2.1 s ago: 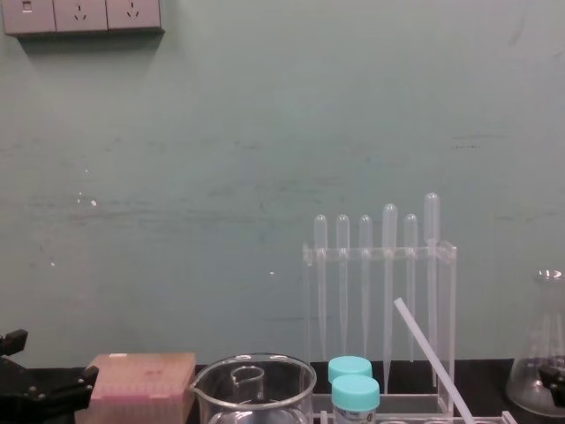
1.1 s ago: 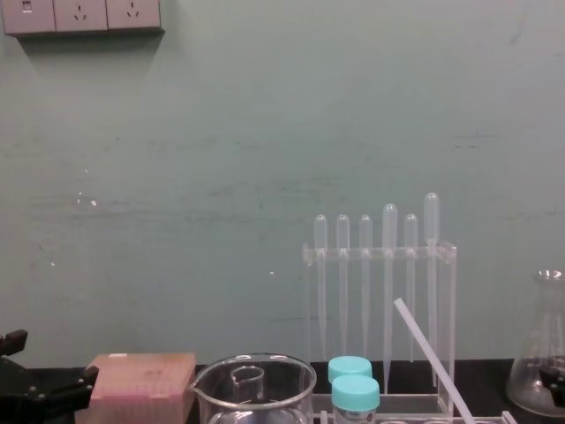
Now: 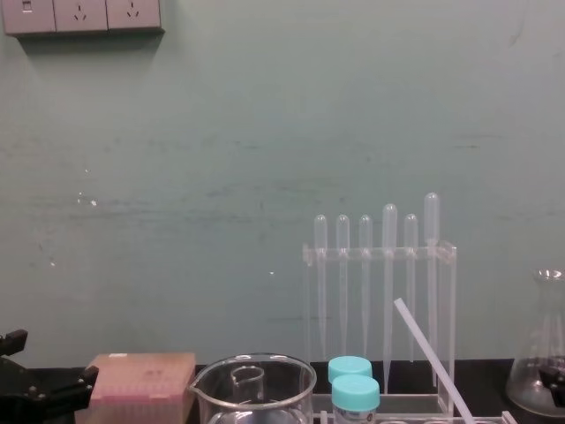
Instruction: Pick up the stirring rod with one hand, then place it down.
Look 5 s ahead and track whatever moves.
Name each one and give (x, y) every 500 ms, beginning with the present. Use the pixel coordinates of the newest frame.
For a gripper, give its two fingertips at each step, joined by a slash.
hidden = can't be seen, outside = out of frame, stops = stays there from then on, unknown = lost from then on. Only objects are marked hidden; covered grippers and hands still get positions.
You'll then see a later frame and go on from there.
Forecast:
white stirring rod: (459, 403) (459, 403) (459, 403) (459, 403) (459, 403) (459, 403) (460, 403) (462, 402) (466, 358) (471, 314) (474, 278)
right black gripper: (544, 375)/(563, 343) (544, 375)/(563, 343) (489, 261)/(556, 207) (413, 304)/(467, 269) (390, 349)/(439, 326) (392, 355)/(432, 337) (399, 350)/(427, 337) (414, 347)/(426, 342) (427, 297)/(438, 291) (440, 247)/(451, 241) (450, 206)/(461, 200)

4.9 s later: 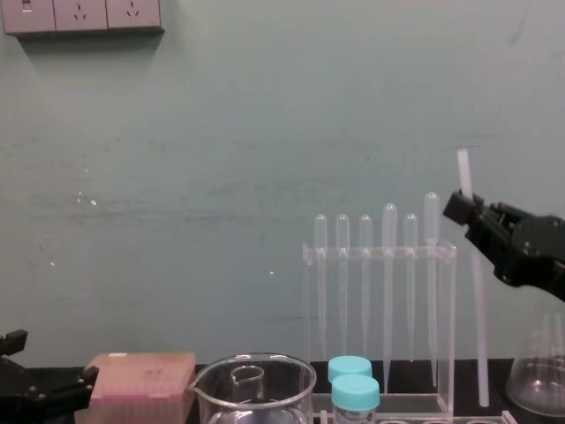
white stirring rod: (474, 278) (473, 276) (471, 275) (471, 275) (471, 275) (471, 275) (471, 275) (472, 276) (474, 283) (477, 290) (477, 302)
right black gripper: (450, 207)/(461, 201) (449, 205)/(460, 199) (448, 203)/(459, 197) (448, 203)/(459, 197) (448, 203)/(459, 197) (448, 203)/(459, 197) (448, 203)/(459, 197) (449, 205)/(459, 198) (449, 212)/(459, 206) (449, 219)/(460, 213) (448, 232)/(458, 226)

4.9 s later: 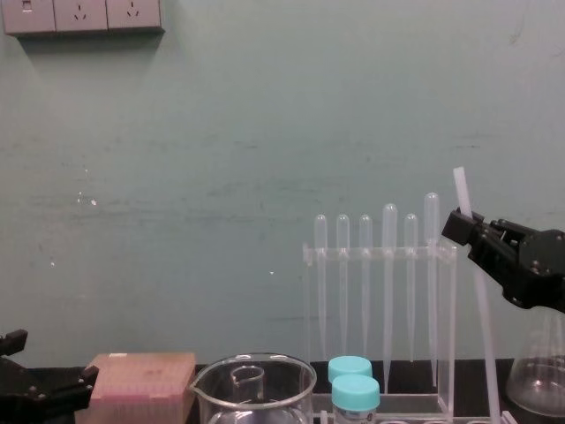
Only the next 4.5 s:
white stirring rod: (478, 295) (473, 328) (469, 353) (466, 374) (463, 391) (461, 397) (458, 402) stops
right black gripper: (449, 225)/(460, 219) (441, 261)/(452, 255) (434, 290)/(445, 284) (428, 313)/(438, 307) (421, 333)/(434, 324) (411, 335)/(434, 316) (402, 337)/(434, 307) (436, 339)/(476, 314) (470, 342)/(517, 320) (497, 344)/(550, 325)

